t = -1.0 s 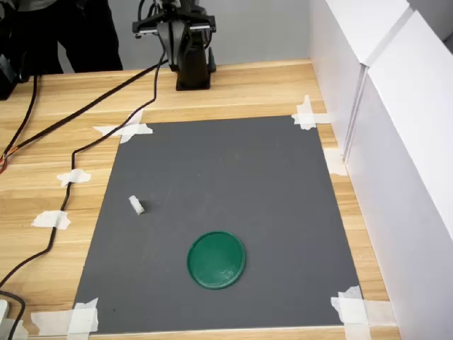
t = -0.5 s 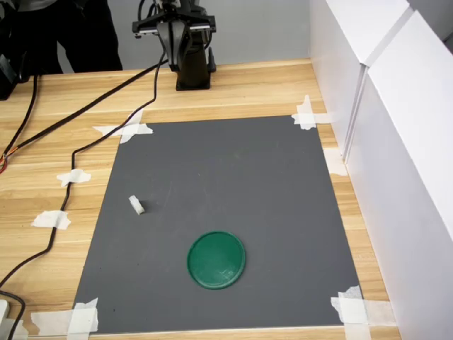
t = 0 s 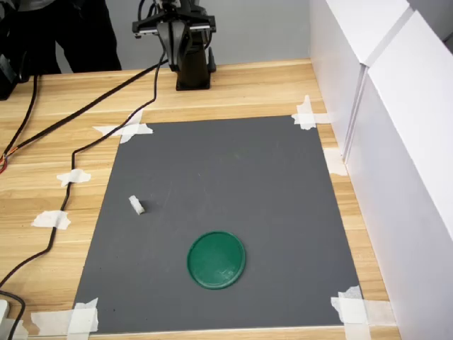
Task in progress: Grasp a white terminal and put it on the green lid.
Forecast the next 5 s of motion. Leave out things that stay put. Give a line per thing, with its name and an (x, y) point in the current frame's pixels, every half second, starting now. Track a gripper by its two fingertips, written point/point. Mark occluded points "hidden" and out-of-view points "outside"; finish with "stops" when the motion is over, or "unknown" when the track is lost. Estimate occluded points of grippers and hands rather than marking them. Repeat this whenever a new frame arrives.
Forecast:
white terminal: (137, 205) (137, 205) (137, 205) (137, 205) (137, 205) (137, 205) (137, 205) (137, 205) (137, 205) (134, 188) (202, 217)
gripper: (176, 71)/(176, 71) (176, 71)/(176, 71) (171, 53)/(171, 53) (152, 20)/(152, 20) (158, 47)/(148, 47) (158, 83)/(113, 88) (144, 159)/(99, 170) (160, 192)/(122, 208) (148, 203)/(129, 211) (143, 189)/(136, 191) (204, 213)/(197, 217)

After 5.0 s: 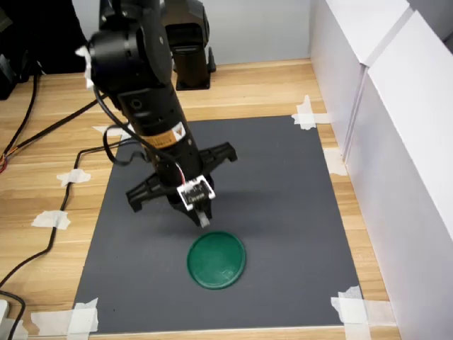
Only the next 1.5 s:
white terminal: (202, 217) (209, 254) stops
gripper: (204, 213)/(197, 217) (212, 252)/(205, 256) (223, 246)/(195, 261) (144, 157)/(141, 158)

